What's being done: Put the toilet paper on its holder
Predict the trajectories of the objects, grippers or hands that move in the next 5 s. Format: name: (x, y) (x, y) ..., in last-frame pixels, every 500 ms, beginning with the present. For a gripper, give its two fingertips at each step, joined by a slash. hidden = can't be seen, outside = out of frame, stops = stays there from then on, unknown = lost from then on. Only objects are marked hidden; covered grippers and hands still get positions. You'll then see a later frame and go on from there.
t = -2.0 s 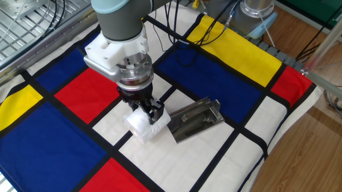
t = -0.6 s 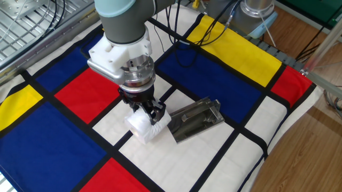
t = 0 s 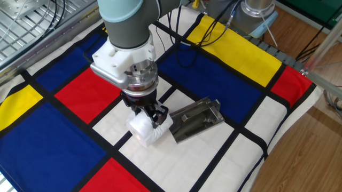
white toilet paper roll: (150, 127) (151, 125) (152, 125) (156, 127) (159, 131) (160, 133) (158, 134) (159, 134) (161, 136) stops
black two-finger gripper: (137, 116)/(154, 128) (137, 113)/(155, 125) (140, 114)/(157, 126) (143, 116)/(161, 129) (147, 119)/(164, 132) (148, 122)/(165, 135) (146, 123)/(163, 137) (146, 123)/(164, 136) (149, 124)/(166, 138) (149, 125)/(166, 139) (148, 127)/(165, 141)

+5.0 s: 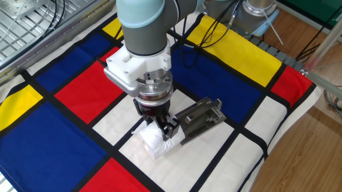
white toilet paper roll: (160, 138) (160, 138) (160, 140) (161, 141) (162, 139) (164, 136) (166, 133) (167, 133) (171, 132) (178, 130) (181, 129)
black two-finger gripper: (148, 127)/(165, 141) (147, 127)/(164, 141) (148, 129)/(164, 143) (149, 130)/(165, 145) (151, 128)/(167, 142) (153, 125)/(169, 139) (154, 122)/(170, 136) (155, 122)/(172, 136) (159, 121)/(176, 135) (166, 119)/(182, 133) (170, 117)/(186, 132)

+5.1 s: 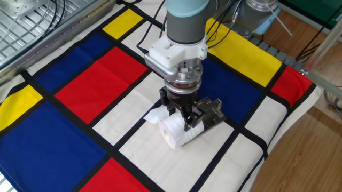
white toilet paper roll: (181, 129) (184, 128) (186, 125) (188, 121) (192, 117) (195, 114) (196, 112) (199, 110) (201, 108) (201, 104) (201, 103)
metal toilet paper holder: (198, 121) (198, 121) (197, 120) (197, 120) (199, 116) (201, 113) (202, 112) (204, 110) (205, 108) (206, 105) (206, 105)
black two-finger gripper: (170, 117)/(186, 131) (173, 116)/(190, 130) (175, 113)/(192, 126) (177, 109)/(194, 123) (181, 105)/(197, 118) (184, 102)/(199, 116) (186, 101)/(201, 114) (188, 99)/(204, 112) (190, 97)/(205, 110) (190, 94)/(205, 107) (191, 93)/(206, 106)

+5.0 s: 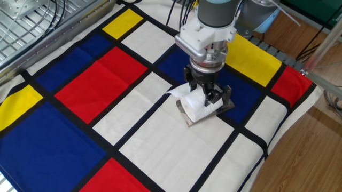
white toilet paper roll: (201, 103) (201, 105) (201, 105) (201, 107) (202, 111) (202, 116) (201, 119) (200, 122) (199, 124) (198, 123) (196, 124)
metal toilet paper holder: (206, 105) (206, 105) (206, 106) (206, 108) (206, 112) (206, 116) (206, 119) (204, 122) (204, 124) stops
black two-finger gripper: (191, 93)/(206, 106) (191, 94)/(206, 107) (190, 95)/(205, 108) (190, 96)/(205, 109) (191, 100)/(206, 114) (191, 104)/(207, 118) (190, 106)/(206, 121) (188, 109)/(204, 124) (188, 112)/(204, 127) (187, 111)/(203, 126) (185, 112)/(201, 127)

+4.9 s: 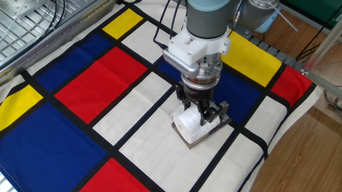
white toilet paper roll: (197, 123) (193, 127) (190, 132) (188, 134) (188, 135) (187, 138) (186, 142) (185, 144) (188, 143) (191, 140) (194, 138)
metal toilet paper holder: (202, 124) (199, 127) (196, 132) (193, 134) (193, 134) (192, 137) stops
black two-finger gripper: (185, 111)/(201, 126) (182, 115)/(199, 130) (178, 119)/(195, 134) (175, 122)/(192, 137) (175, 122)/(192, 138) (175, 125)/(192, 140) (174, 130)/(191, 145) (173, 132)/(190, 147) (176, 131)/(193, 146) (180, 128)/(197, 143) (182, 126)/(199, 141)

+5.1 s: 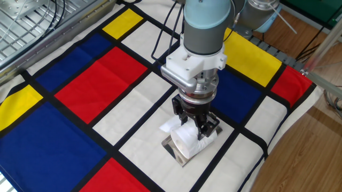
black two-finger gripper: (182, 125)/(199, 140) (183, 125)/(200, 140) (184, 123)/(201, 138) (185, 121)/(202, 135) (187, 121)/(204, 135) (188, 122)/(205, 137) (187, 123)/(207, 137) stops

